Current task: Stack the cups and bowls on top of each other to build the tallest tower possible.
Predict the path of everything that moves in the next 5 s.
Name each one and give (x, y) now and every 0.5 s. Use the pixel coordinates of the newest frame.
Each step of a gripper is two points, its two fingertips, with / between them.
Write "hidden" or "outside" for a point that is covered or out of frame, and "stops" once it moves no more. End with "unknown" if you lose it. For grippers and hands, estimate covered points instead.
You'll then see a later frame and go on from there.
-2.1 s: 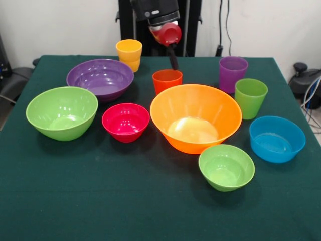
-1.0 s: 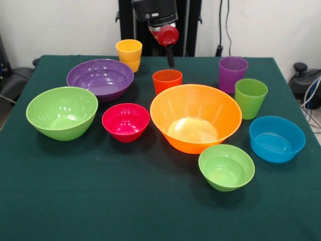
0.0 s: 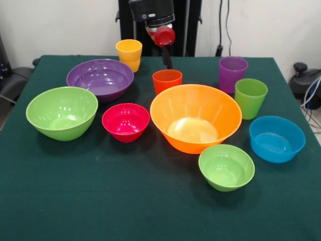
orange plastic cup: (168, 85) (168, 85) (166, 85) (156, 87) (141, 98) (136, 96) stops
gripper: (167, 63)/(170, 67) (165, 64)/(168, 68) (164, 65)/(167, 70) (161, 67)/(163, 71) (162, 69)/(164, 72) (166, 66)/(169, 69) (176, 43)/(181, 47) (171, 29)/(170, 34) (158, 28)/(147, 32) (170, 25)/(160, 30) (176, 22)/(169, 28)

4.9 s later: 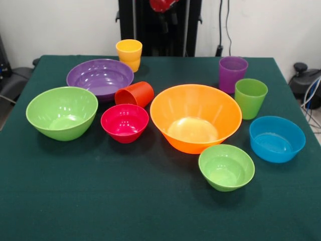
gripper: (175, 22)/(169, 28) (178, 22)/(172, 28) (184, 22)/(179, 28) (180, 18)/(178, 24) (179, 18)/(177, 25) (176, 18)/(174, 25) (174, 18)/(171, 25) (175, 26)/(170, 33) (177, 37)/(170, 44) (176, 42)/(167, 48) (178, 42)/(169, 48)

